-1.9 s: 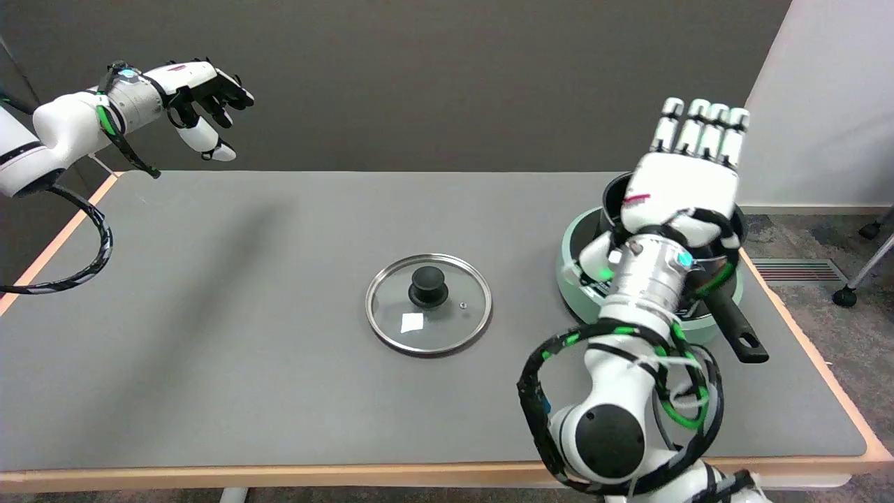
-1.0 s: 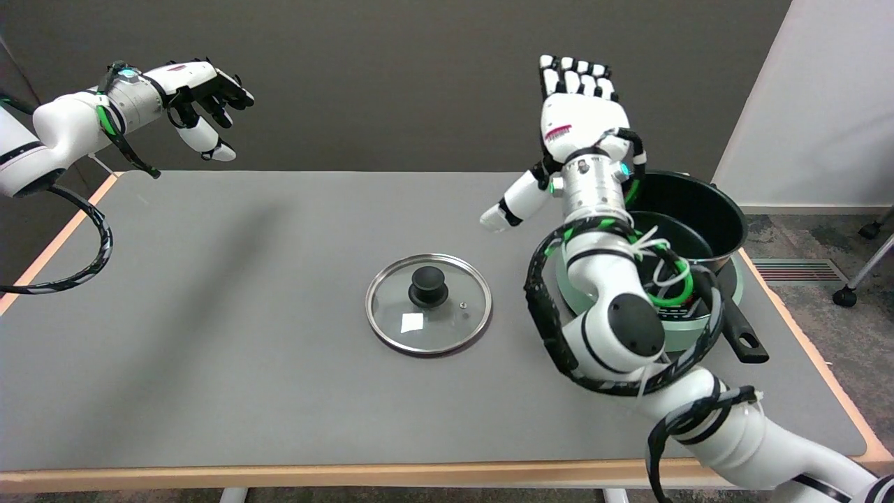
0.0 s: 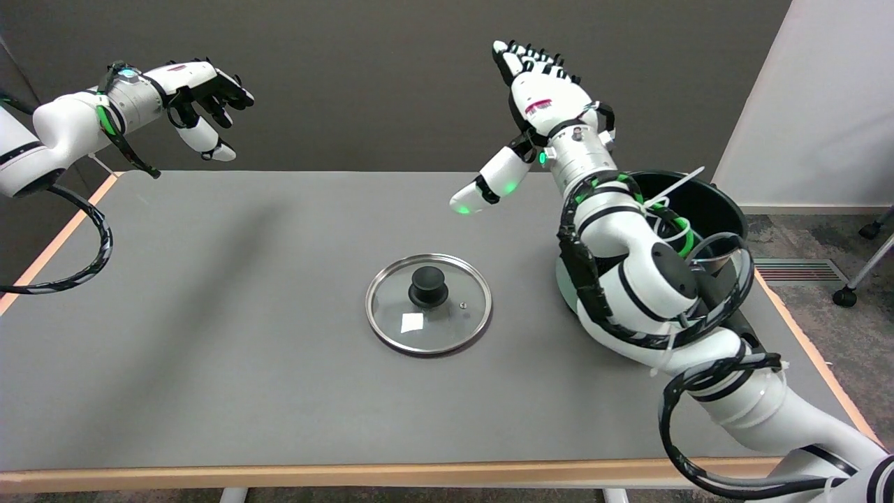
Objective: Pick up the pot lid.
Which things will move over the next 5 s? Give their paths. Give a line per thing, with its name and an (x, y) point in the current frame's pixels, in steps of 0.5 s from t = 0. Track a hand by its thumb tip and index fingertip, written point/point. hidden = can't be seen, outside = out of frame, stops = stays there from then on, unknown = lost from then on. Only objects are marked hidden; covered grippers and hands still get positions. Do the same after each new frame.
right robot hand: (454, 207)/(497, 45) (443, 208)/(479, 47) (442, 211)/(460, 44) (440, 223)/(437, 46) (438, 232)/(414, 47) (439, 237)/(399, 47) (442, 239)/(393, 49) (443, 239)/(389, 49) (443, 240)/(385, 50) (443, 240)/(381, 50) (444, 245)/(380, 56)

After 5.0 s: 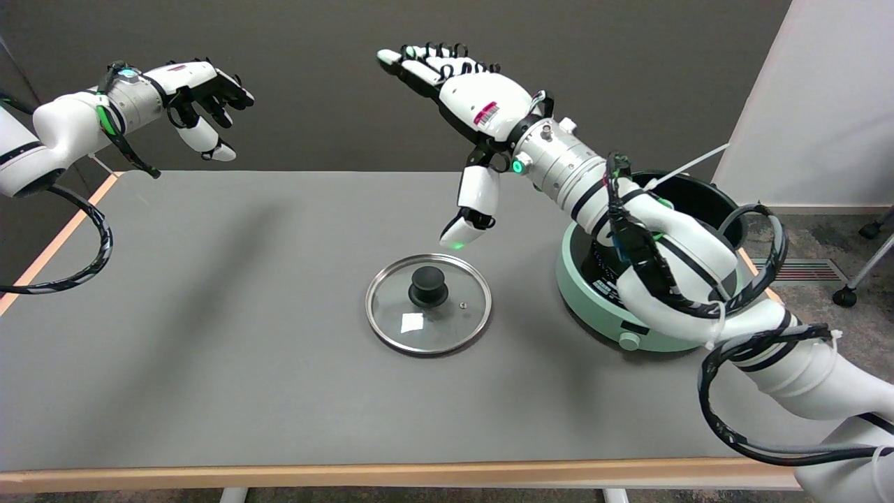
right robot hand: (444, 245)/(380, 56) (444, 247)/(387, 60) (402, 170)/(396, 137) (402, 181)/(395, 147) (403, 222)/(386, 177) (404, 263)/(377, 208) (406, 298)/(372, 237) (412, 308)/(380, 257) (419, 312)/(388, 265) (426, 311)/(397, 268) (432, 306)/(405, 268)

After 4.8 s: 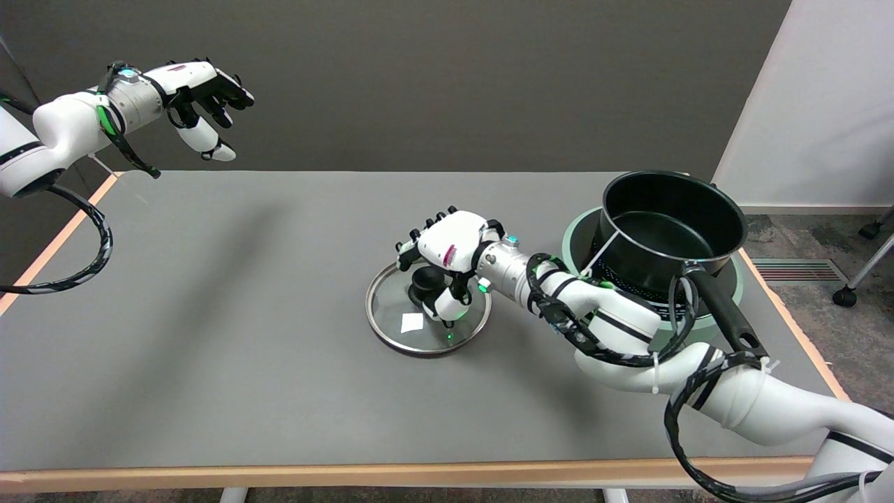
glass pot lid with black knob: (429, 303) (429, 303) (429, 303) (429, 303) (429, 303) (431, 303) (430, 305) (431, 305) (435, 299) (430, 284) (428, 257)
right robot hand: (430, 306)/(402, 267) (434, 307)/(409, 270) (437, 308)/(414, 273) (433, 312)/(411, 278) (429, 312)/(408, 282) (426, 303)/(409, 281) (425, 303)/(406, 281) (426, 304)/(405, 281) (429, 301)/(407, 277) (421, 287)/(398, 262) (420, 259)/(395, 233)

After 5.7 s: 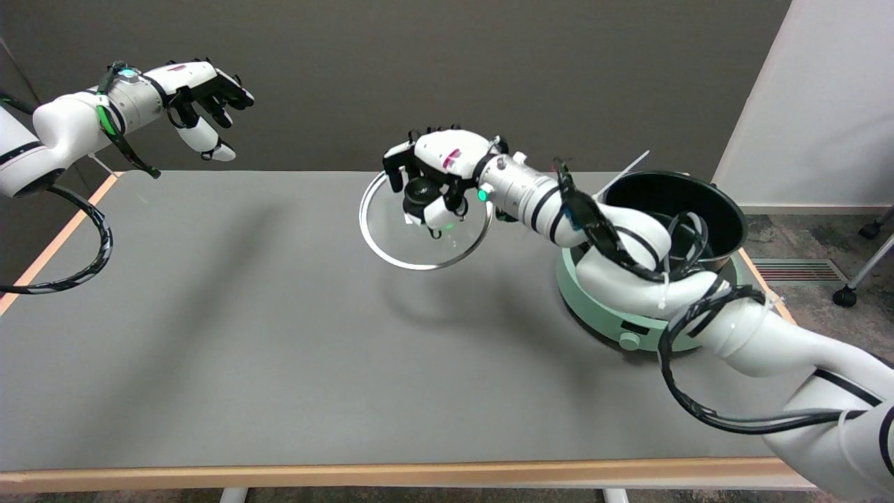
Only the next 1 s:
glass pot lid with black knob: (426, 215) (436, 194) (458, 168)
right robot hand: (420, 217)/(395, 187) (431, 192)/(409, 162) (453, 163)/(434, 132)

